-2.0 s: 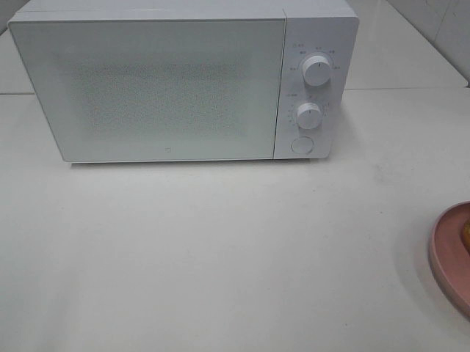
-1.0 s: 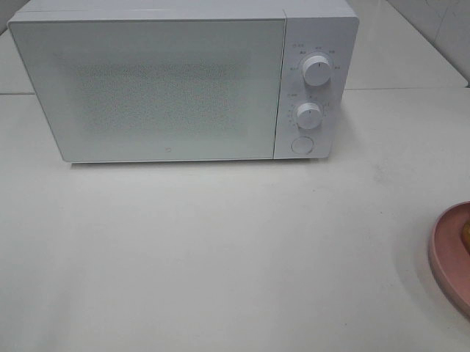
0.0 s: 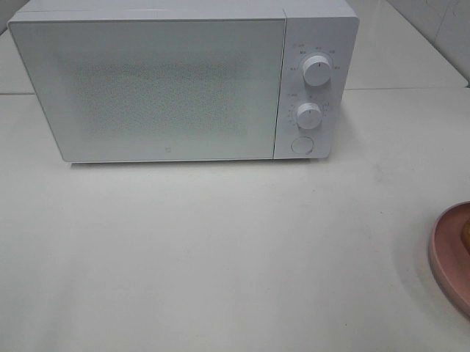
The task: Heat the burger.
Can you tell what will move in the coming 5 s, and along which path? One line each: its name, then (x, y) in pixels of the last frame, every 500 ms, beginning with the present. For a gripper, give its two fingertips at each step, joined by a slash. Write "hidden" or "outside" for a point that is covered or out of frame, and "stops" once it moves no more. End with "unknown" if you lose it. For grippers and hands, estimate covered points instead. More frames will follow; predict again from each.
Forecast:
black robot gripper: outside outside (413, 87)/(419, 89) (399, 106)/(404, 109) (354, 130)/(359, 131) (324, 148)/(329, 148) (317, 155)/(322, 155) (326, 154)/(331, 157) (332, 164)/(335, 169) (324, 180)/(326, 186) (322, 183)/(323, 189)

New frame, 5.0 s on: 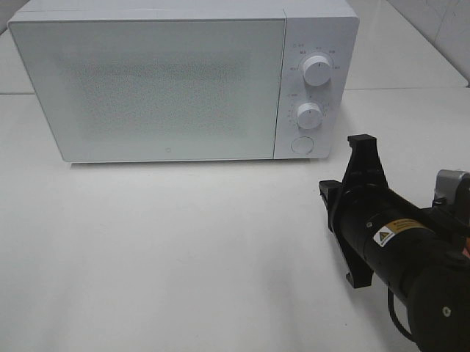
white microwave door: (157, 92) (157, 92) (157, 92) (157, 92) (157, 92) (157, 92) (157, 92) (157, 92) (157, 92) (136, 115) (109, 144)
black robot gripper: (322, 183)/(323, 189) (316, 175)/(317, 180) (308, 158)/(310, 164) (301, 155)/(303, 160) (301, 148)/(302, 152) (301, 145)/(302, 150) (300, 144)/(301, 149) stops

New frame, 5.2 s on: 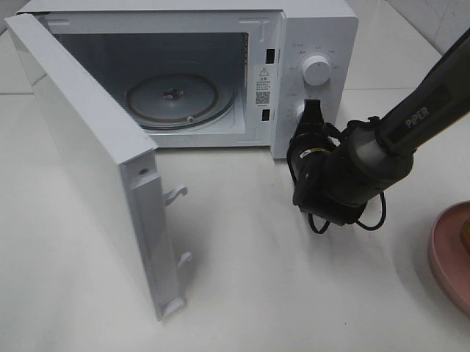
white microwave door: (98, 155) (60, 175) (44, 183) stops
black robot gripper: (298, 142)/(300, 146) (298, 140)/(300, 145) (295, 140)/(296, 144) (285, 149)/(287, 153) (287, 189)/(291, 191) (325, 243)/(339, 239) (380, 294)/(408, 282) (416, 281)/(445, 266) (415, 289)/(448, 271) (415, 296)/(450, 276) (420, 295)/(456, 276)

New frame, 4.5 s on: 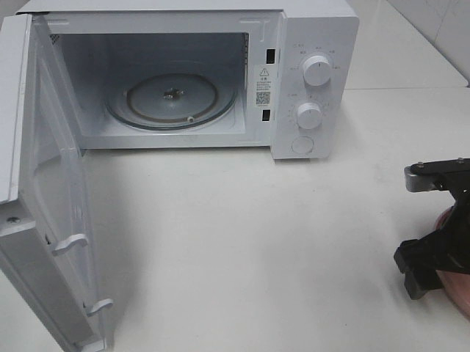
pink plate: (469, 263) (469, 263) (469, 263) (469, 261) (469, 256) (469, 244) (469, 234) (465, 228) (439, 232) (408, 233) (374, 228)
burger: hidden hidden hidden hidden hidden hidden hidden (463, 192) (428, 195) (389, 196) (346, 192)
black robot gripper: (415, 296)/(450, 276) (420, 295)/(456, 276) (434, 292)/(454, 279) (443, 291)/(452, 283) (448, 287)/(454, 280) (449, 280)/(454, 273) (445, 276)/(449, 270) (436, 273)/(440, 266) (423, 281)/(425, 274) (408, 283)/(410, 276) (386, 274)/(388, 267)

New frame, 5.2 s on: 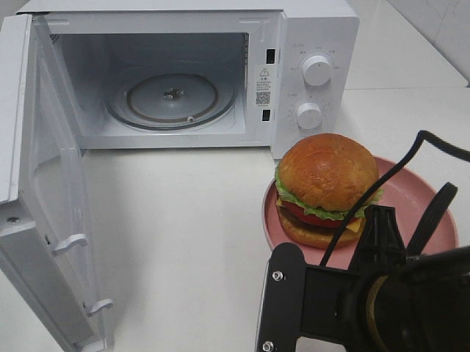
pink plate: (360, 226) (308, 228) (273, 220) (261, 197) (256, 185) (247, 173) (236, 161) (216, 151) (192, 138) (180, 126) (172, 117)
burger: (328, 191) (272, 199) (234, 197) (223, 178) (220, 165) (213, 153) (204, 140) (185, 131) (164, 119) (155, 106) (149, 98)
black robot gripper: (375, 268)/(377, 261) (333, 244)/(333, 234) (304, 216)/(302, 206) (293, 183)/(291, 173) (289, 162)/(286, 153) (288, 153)/(285, 143) (281, 141)/(278, 132) (254, 133)/(251, 124) (226, 123)/(224, 115) (213, 115)/(211, 108) (200, 110)/(199, 103)

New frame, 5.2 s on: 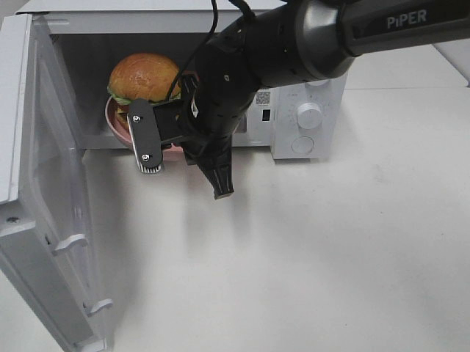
pink plate: (169, 114) (163, 98) (169, 96) stops
burger: (147, 95) (137, 71) (145, 70) (152, 69) stops
black robot gripper: (196, 109)/(195, 101) (189, 100)/(188, 92) (192, 100)/(190, 93) (193, 102)/(192, 93) (188, 112)/(192, 91) (183, 122)/(191, 89) (190, 136)/(201, 93) (206, 151)/(219, 101) (222, 167)/(236, 109) (276, 196)/(295, 154) (327, 221)/(351, 197)

